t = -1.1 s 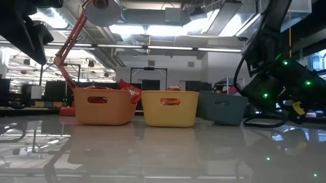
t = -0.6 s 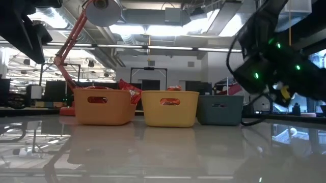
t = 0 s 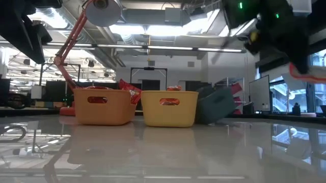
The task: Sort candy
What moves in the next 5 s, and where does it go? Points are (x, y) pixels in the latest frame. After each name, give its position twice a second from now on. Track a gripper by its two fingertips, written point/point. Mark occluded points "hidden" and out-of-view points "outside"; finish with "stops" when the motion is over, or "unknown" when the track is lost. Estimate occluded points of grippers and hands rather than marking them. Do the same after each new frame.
orange and white candy packet: (310, 74) (262, 39) (185, 15) (179, 42) (173, 70) (168, 93) (168, 97) stops
robot's left gripper: (41, 62)/(29, 53) (42, 62)/(29, 53) (45, 63)/(34, 54) (45, 62)/(35, 53) (46, 61)/(36, 52) (47, 60)/(36, 50) (49, 62)/(36, 54) outside outside (100, 18)/(93, 8) (83, 20)/(74, 10)
robot's right gripper: (309, 75)/(309, 76) (260, 37)/(260, 39) (188, 10)/(188, 14) (166, 44)/(167, 47) (165, 64)/(166, 66) (164, 87)/(169, 92) (175, 49)/(182, 61) outside/(205, 15) (240, 4)/(229, 17) (245, 26)/(237, 36) (262, 29)/(252, 40)

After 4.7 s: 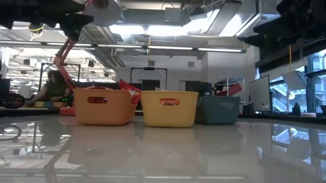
robot's left gripper: (93, 18)/(85, 8) (83, 26)/(75, 17) (83, 43)/(76, 35) (84, 49)/(78, 41) stops
robot's right gripper: (251, 32)/(243, 42) (262, 37)/(254, 46) (260, 50)/(253, 58) (259, 46)/(252, 55) (263, 55)/(252, 62) (260, 61)/(250, 67) (260, 60)/(250, 66) (264, 47)/(253, 55) (265, 43)/(254, 51) stops

